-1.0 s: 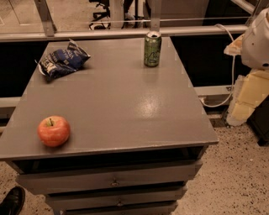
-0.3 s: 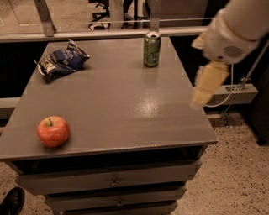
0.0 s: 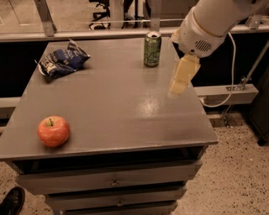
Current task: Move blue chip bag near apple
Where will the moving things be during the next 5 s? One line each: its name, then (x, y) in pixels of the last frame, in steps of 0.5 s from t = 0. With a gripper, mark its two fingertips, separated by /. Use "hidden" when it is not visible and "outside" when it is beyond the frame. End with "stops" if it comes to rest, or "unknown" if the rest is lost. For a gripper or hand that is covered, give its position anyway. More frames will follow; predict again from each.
blue chip bag: (64, 62) (64, 62) (64, 62) (64, 62) (64, 62) (64, 62) (64, 62) (64, 61) (65, 60) (87, 59) (112, 62)
robot gripper: (172, 96)/(171, 39) (168, 94)/(167, 38) (156, 86)/(160, 32) (132, 69)/(141, 24) (103, 64)/(117, 25) (85, 66)/(100, 31) (67, 66)/(84, 35) (63, 63)/(74, 45) (69, 59)/(72, 54) (93, 53)/(96, 49) (119, 56)/(121, 52)

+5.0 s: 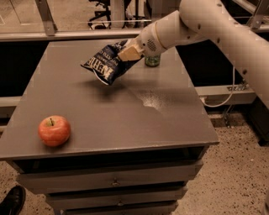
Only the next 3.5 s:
blue chip bag: (112, 62) (121, 77) (112, 84) (100, 87) (90, 92) (87, 96) (93, 97) (93, 97)
robot gripper: (119, 56)/(121, 52) (130, 70)/(132, 65) (123, 76)/(125, 70) (112, 79)/(114, 72) (101, 82)/(104, 76) (96, 89)/(99, 75) (98, 100)/(102, 65) (124, 105)/(132, 68)

